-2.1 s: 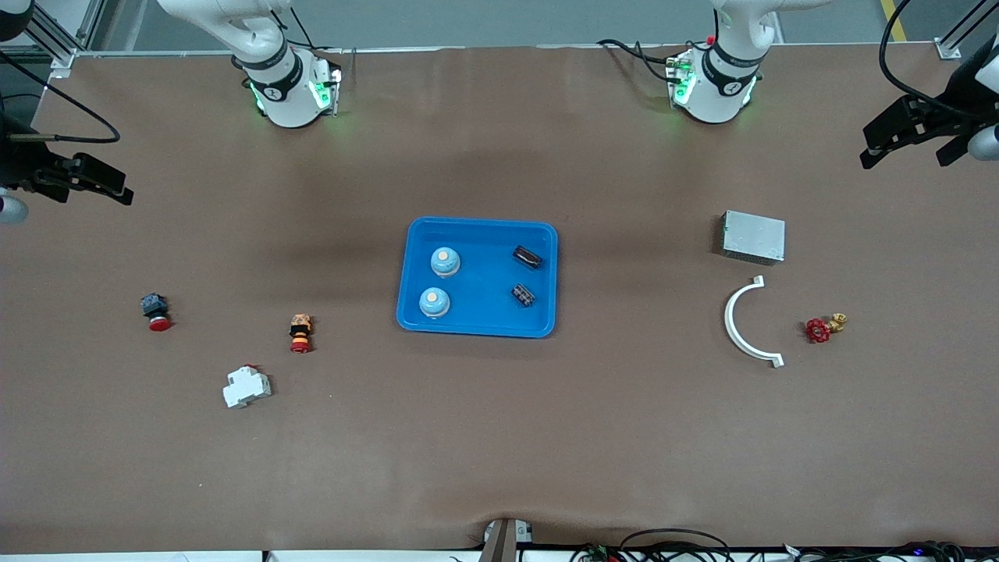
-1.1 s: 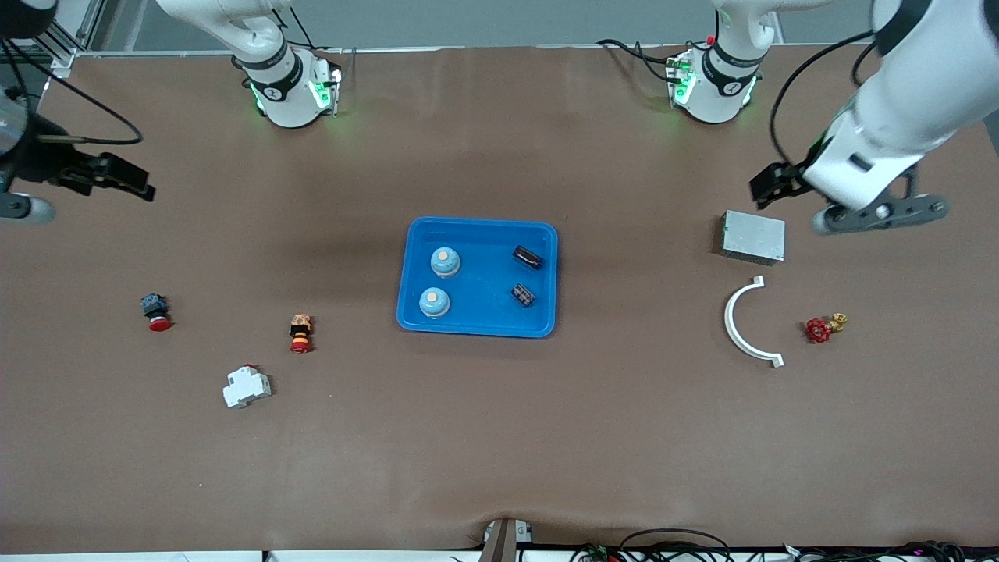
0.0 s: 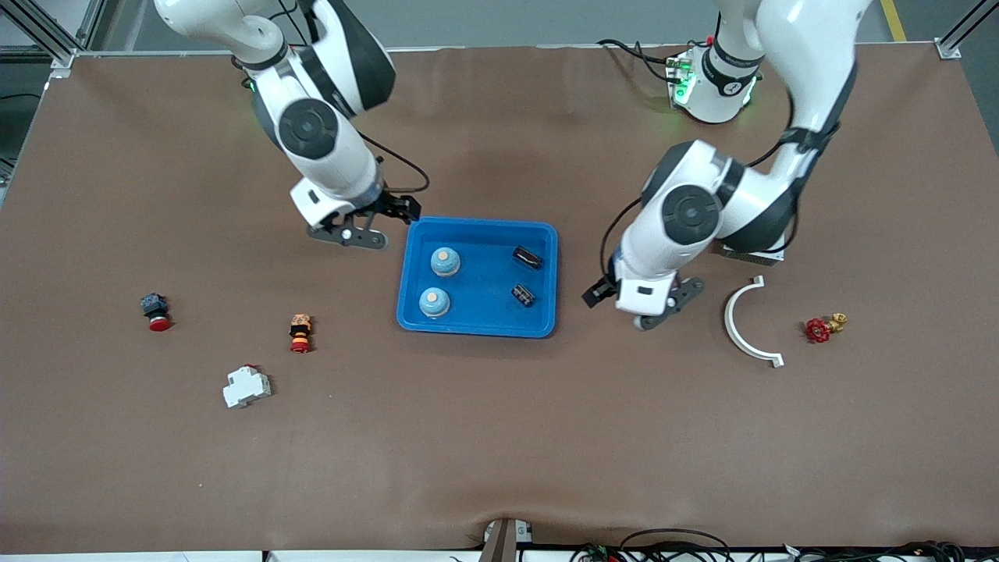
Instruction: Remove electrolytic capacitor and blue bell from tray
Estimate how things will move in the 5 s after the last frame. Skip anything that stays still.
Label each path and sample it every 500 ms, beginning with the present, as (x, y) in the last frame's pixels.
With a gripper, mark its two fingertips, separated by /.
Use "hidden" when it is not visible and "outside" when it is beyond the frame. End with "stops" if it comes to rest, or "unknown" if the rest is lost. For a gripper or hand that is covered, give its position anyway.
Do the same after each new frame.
blue bell: (445, 261) (445, 261) (445, 261) (445, 261) (445, 261) (445, 261) (279, 231) (255, 249) (239, 272) (252, 280) (254, 281)
dark brown cylindrical capacitor: (528, 256) (528, 256) (528, 256) hidden hidden hidden hidden hidden hidden (763, 325) (763, 325)
robot's left gripper: (590, 299)/(622, 275) (540, 288)/(558, 266) (524, 270)/(538, 250) (528, 266)/(536, 254) (583, 298)/(590, 285) (706, 317)/(714, 304) (765, 325)/(775, 314) (763, 336)/(785, 314) (688, 339)/(716, 306) (565, 321)/(593, 289) (518, 318)/(541, 294)
robot's right gripper: (364, 212)/(409, 219) (399, 236)/(441, 241) (416, 250)/(455, 254) (426, 253)/(464, 257) (434, 258)/(461, 260) (428, 240)/(457, 241) (315, 220)/(348, 216) (214, 241)/(245, 235) (226, 269)/(253, 263) (237, 278)/(264, 271) (236, 280)/(269, 271)

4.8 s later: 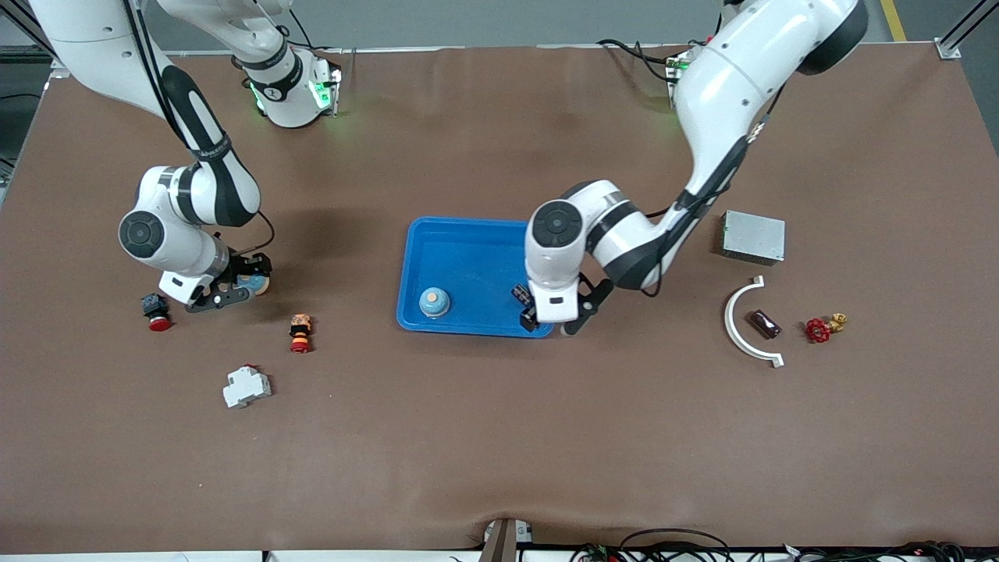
blue bell: (434, 303) (434, 303) (434, 303) (434, 303) (434, 303) (434, 303) (434, 303) (434, 303) (434, 303) (343, 295) (204, 334)
short black capacitor: (523, 295) hidden hidden hidden hidden hidden hidden (702, 331) stops
robot's left gripper: (535, 324)/(559, 297) (513, 309)/(532, 289) (524, 303)/(534, 293) (573, 325)/(583, 312) (668, 340)/(678, 328) (698, 340)/(706, 328) (707, 361)/(728, 330) (758, 356)/(794, 320) (831, 312)/(883, 285) (860, 256)/(926, 238) (879, 203)/(950, 190)
robot's right gripper: (239, 280)/(266, 273) (233, 269)/(270, 260) (291, 256)/(335, 256) (375, 270)/(419, 279) (395, 299)/(436, 307) (418, 297)/(458, 302) (419, 298)/(459, 303) (426, 302)/(453, 306) (425, 295)/(452, 298) (323, 296)/(356, 291) (189, 342)/(219, 325)

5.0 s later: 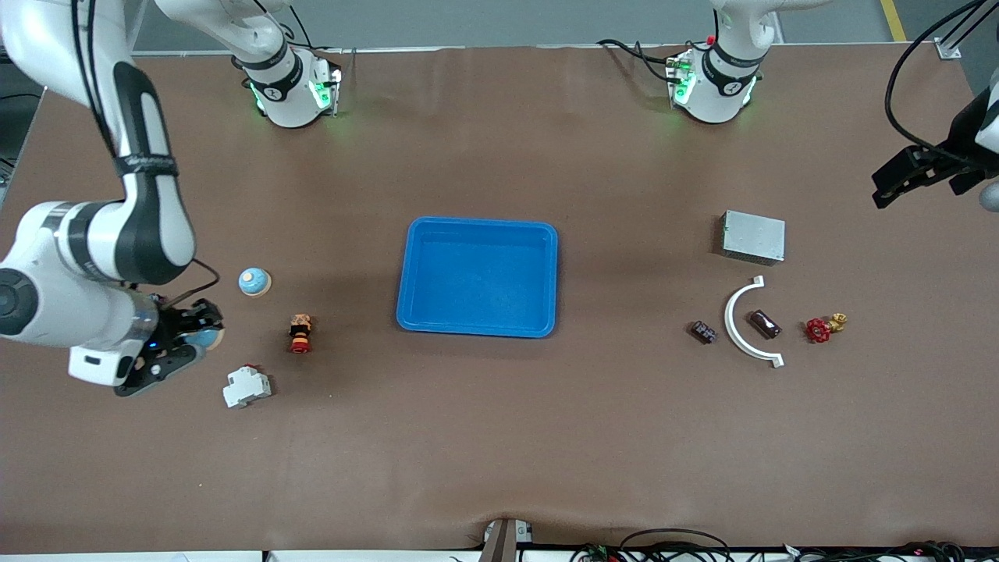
blue bell: (204, 334) (191, 355) (183, 370) stops
robot's left gripper: (879, 203)/(950, 190) (886, 190)/(958, 177) (880, 187)/(952, 175) (867, 181)/(937, 171) (868, 180)/(939, 170) (875, 180)/(947, 169) (867, 186)/(937, 176) (874, 180)/(945, 170) (867, 175)/(939, 166) (849, 173)/(922, 166) (852, 173)/(925, 166)
robot's right gripper: (189, 342)/(219, 325) (177, 373)/(201, 351) (168, 385)/(189, 361) (171, 390)/(192, 366) (162, 394)/(193, 359) (176, 348)/(211, 319) (179, 261)/(224, 247) (142, 182)/(193, 172) (77, 149)/(134, 141) (47, 170)/(105, 166) (83, 220)/(140, 216)

